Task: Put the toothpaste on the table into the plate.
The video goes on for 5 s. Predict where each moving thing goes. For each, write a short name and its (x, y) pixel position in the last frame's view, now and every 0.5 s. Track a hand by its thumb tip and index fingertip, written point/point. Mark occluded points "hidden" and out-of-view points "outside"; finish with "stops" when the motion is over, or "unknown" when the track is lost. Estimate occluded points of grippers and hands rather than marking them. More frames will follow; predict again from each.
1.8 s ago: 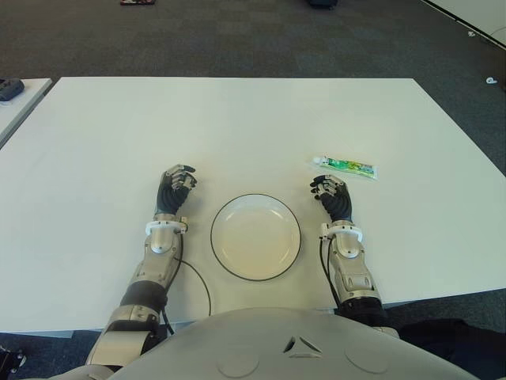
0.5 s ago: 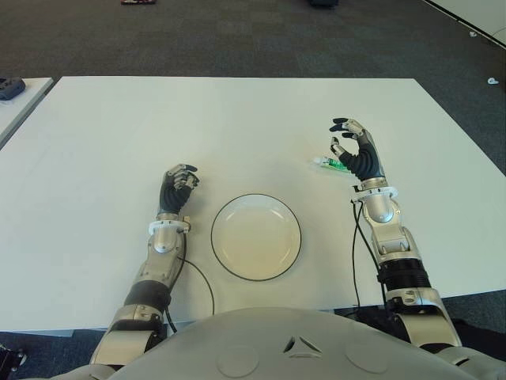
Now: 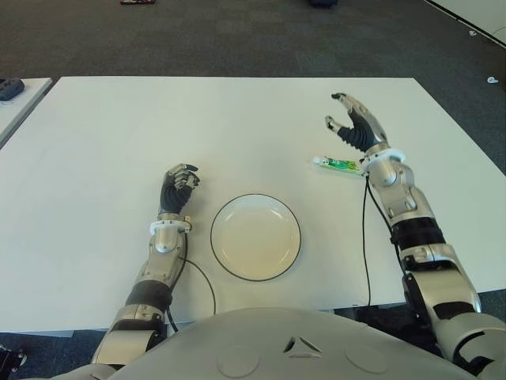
left robot hand: (196, 185)/(198, 169) (194, 184)/(195, 169) (193, 185)/(195, 169) (192, 185)/(193, 169) (191, 185)/(192, 169) (190, 186)/(191, 170) (188, 186)/(188, 171) (185, 187)/(186, 171) stops
right robot hand: (327, 117)/(332, 96) (330, 112)/(329, 95) (336, 125)/(335, 108) (341, 147)/(341, 132) (339, 160)/(337, 144) (335, 174)/(333, 157) (332, 178)/(332, 160) (330, 177)/(331, 159) (333, 174)/(333, 157) (336, 171)/(334, 155) (334, 168)/(332, 154)

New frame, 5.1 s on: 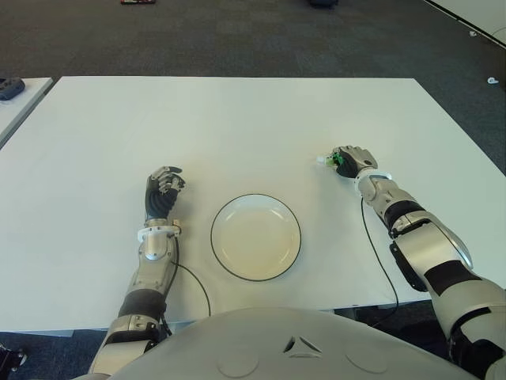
green toothpaste tube: (346, 163) (344, 163) (334, 159) (308, 152) (286, 152) (267, 174) (257, 202) (260, 216) (262, 226) (263, 230) (263, 233)
right robot hand: (334, 168)/(332, 154) (332, 169)/(330, 154) (322, 164)/(319, 151) (298, 158)/(292, 144) (276, 160)/(268, 144) (259, 183)/(247, 167) (248, 212)/(234, 200) (251, 226)/(235, 216) (253, 238)/(235, 227) (255, 250)/(226, 223) (256, 257)/(221, 217)

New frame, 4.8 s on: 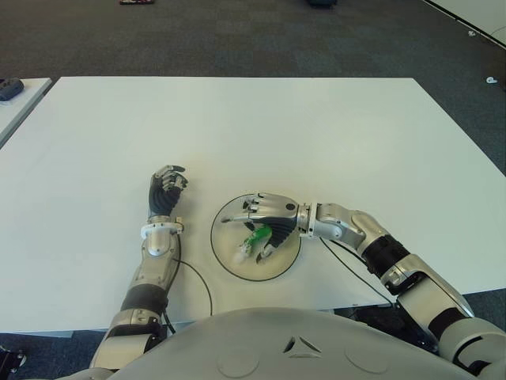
right robot hand: (257, 260)/(221, 221) (256, 251)/(221, 208) (254, 233)/(222, 183) (254, 192)/(238, 131) (271, 153)/(281, 108) (296, 141)/(299, 121) (314, 154)/(311, 141) (319, 157)/(316, 146) (318, 164)/(316, 154) (315, 174)/(312, 164) (311, 182)/(306, 172)

